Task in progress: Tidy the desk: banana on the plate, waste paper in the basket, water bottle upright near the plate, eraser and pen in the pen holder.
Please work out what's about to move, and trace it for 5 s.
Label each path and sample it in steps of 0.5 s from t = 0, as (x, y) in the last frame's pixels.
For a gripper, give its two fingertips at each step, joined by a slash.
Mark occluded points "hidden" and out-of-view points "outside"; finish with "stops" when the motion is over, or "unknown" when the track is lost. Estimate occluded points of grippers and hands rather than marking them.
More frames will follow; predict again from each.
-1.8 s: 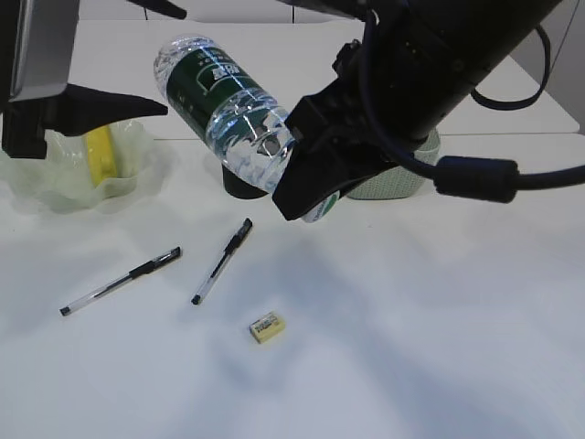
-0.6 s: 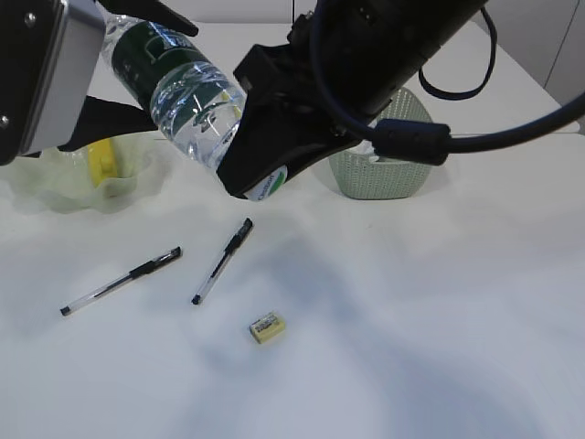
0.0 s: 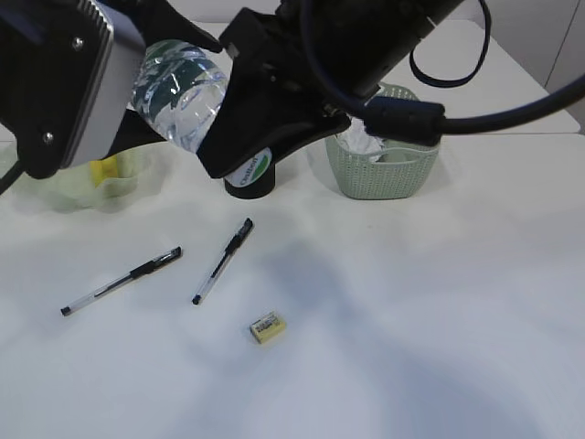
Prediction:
clear water bottle with green label: (174, 91) (173, 89) (172, 87) (174, 68) (177, 37) (158, 15) (116, 13) (88, 14) (66, 14) hidden hidden
robot's left gripper: (214, 47)/(183, 122) (207, 49)/(187, 102) (206, 48)/(187, 98) (210, 38)/(197, 92) outside/(201, 53) outside/(203, 28) outside/(179, 3) outside outside outside outside/(3, 26)
robot's right gripper: (211, 159)/(235, 159) (212, 158)/(235, 158) (212, 158)/(235, 158) (207, 149)/(241, 148) (231, 155)/(265, 149) (275, 154)/(306, 142) (288, 154)/(319, 141) (291, 156)/(322, 142) (292, 157)/(322, 143) (293, 159)/(324, 145) (353, 181)/(384, 164)

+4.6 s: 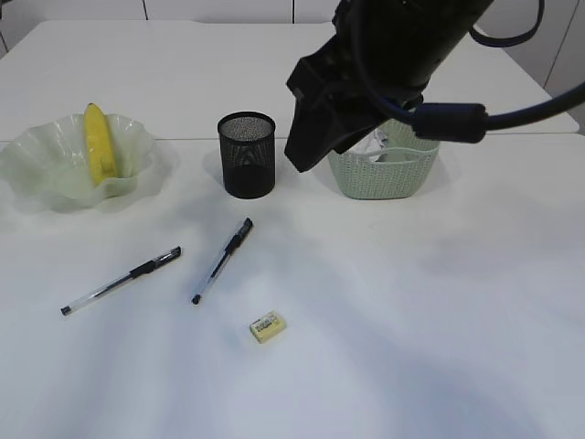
robot's left gripper: outside outside/(2, 25) outside outside/(2, 21) outside outside outside outside outside/(1, 20) outside outside
robot's right gripper: (297, 159)/(329, 145) (368, 187)/(399, 171) (434, 195)/(467, 183) (477, 231)/(513, 219) (515, 216)/(554, 202) stops

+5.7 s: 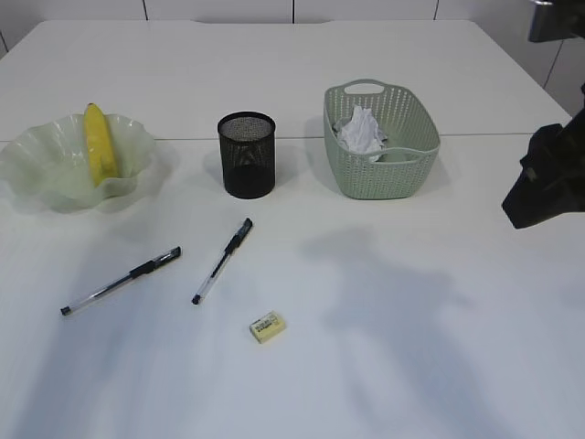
clear water bottle with green label: hidden hidden hidden hidden (26, 147) (76, 144) (120, 137) (137, 135) (143, 133) (162, 138) (161, 151)
robot's left gripper: outside outside outside outside/(14, 129) (7, 153)/(45, 156) (92, 137)/(123, 146) (135, 134)/(161, 144) (153, 134)/(178, 142) (159, 128)/(183, 137) (179, 136)/(201, 146) (175, 147)/(198, 154)

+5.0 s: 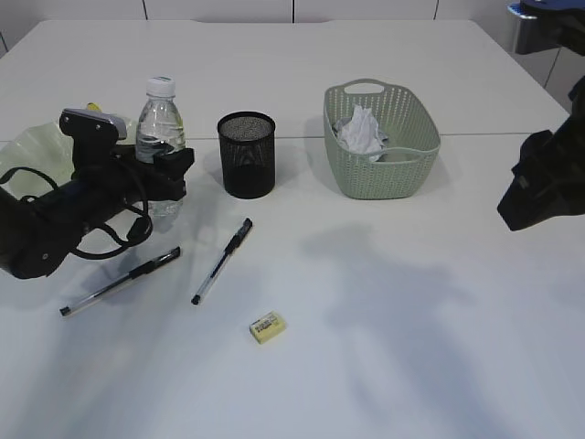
clear water bottle with green label: (161, 151) (161, 161) (159, 160) (158, 160) (157, 161) (158, 164) (158, 166) (154, 167) stops
robot's left gripper: (175, 147)/(198, 154) (174, 158)/(197, 163) (169, 157)/(193, 162) (168, 156)/(192, 161) (172, 157)/(196, 163) (174, 161)/(198, 168) (169, 163)/(197, 171) (165, 162)/(197, 170) (166, 161)/(202, 172) (165, 154)/(203, 166) (159, 120)/(198, 133)

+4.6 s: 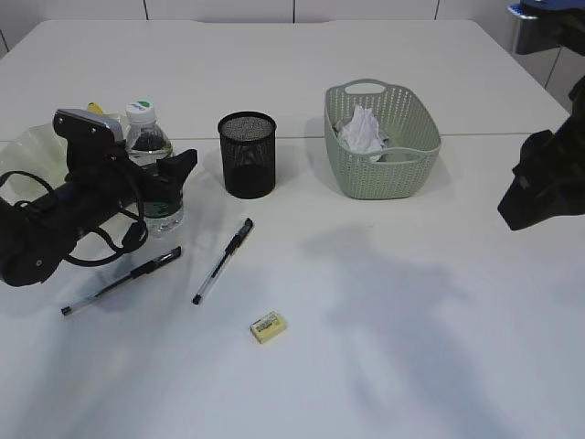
robot's left gripper: (164, 144)/(202, 157) (154, 107)/(195, 120) (139, 54)/(183, 68) (101, 7)/(150, 22) (18, 45)/(70, 58) outside/(2, 136) outside outside stops
robot's right gripper: (514, 218)/(552, 202) (514, 218)/(551, 201) (515, 220)/(553, 203) (509, 174)/(548, 158) (507, 172)/(545, 157) (471, 171)/(509, 163) (458, 170)/(495, 162) (423, 214)/(459, 201) (306, 261)/(338, 245) (265, 313)/(293, 290) (254, 340)/(283, 317)

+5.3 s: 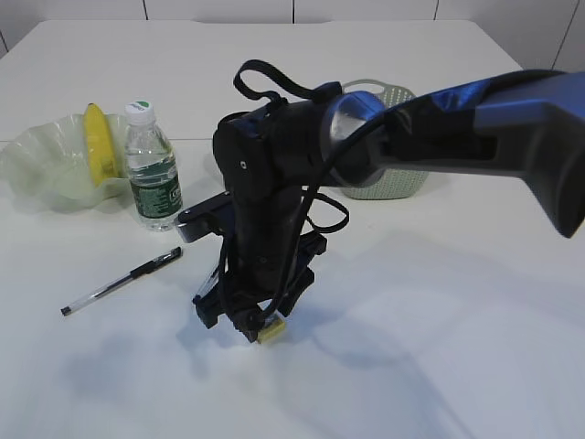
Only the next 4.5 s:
small yellow eraser: (267, 327) (267, 327) (267, 327) (268, 324) (259, 289) (329, 207) (314, 139) hidden hidden hidden
robot's right gripper: (247, 336)/(276, 315) (248, 346)/(277, 325) (252, 345)/(273, 330) (257, 339)/(274, 326) (249, 301)/(266, 289) (320, 213)/(337, 207) (298, 135)/(314, 132) (280, 130)/(293, 125) (267, 113)/(280, 108) (242, 89)/(255, 85)

